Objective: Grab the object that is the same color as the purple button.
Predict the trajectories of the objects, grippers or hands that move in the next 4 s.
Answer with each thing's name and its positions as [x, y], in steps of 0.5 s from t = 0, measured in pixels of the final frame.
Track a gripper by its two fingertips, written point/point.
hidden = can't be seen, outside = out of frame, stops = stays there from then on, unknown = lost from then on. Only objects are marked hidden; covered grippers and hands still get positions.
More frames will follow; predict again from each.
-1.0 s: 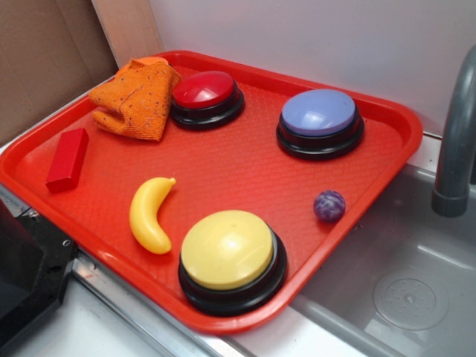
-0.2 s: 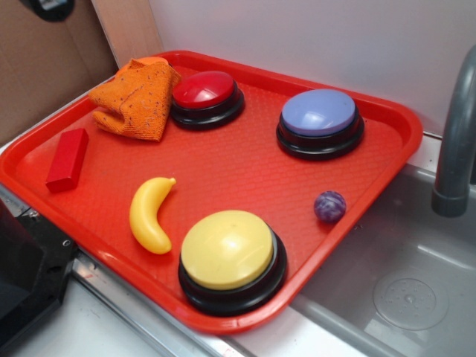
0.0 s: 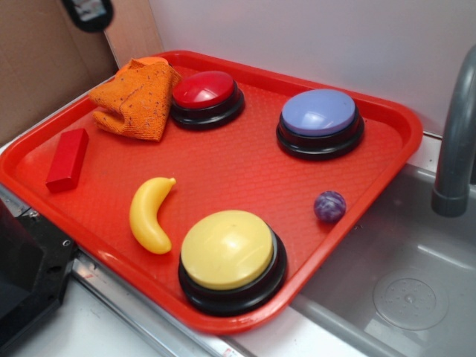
purple marbled ball: [329, 206] [329, 206] [329, 206] [329, 206] [329, 206] [330, 206] [332, 206] [319, 193] hidden
robot's right gripper: outside/[110, 21] [225, 26]/[220, 68] [294, 74]/[272, 122] [334, 133]/[299, 179] [350, 174]/[312, 221] [363, 194]/[325, 240] [365, 209]/[336, 243] [333, 165]/[317, 197] [267, 65]/[277, 94]

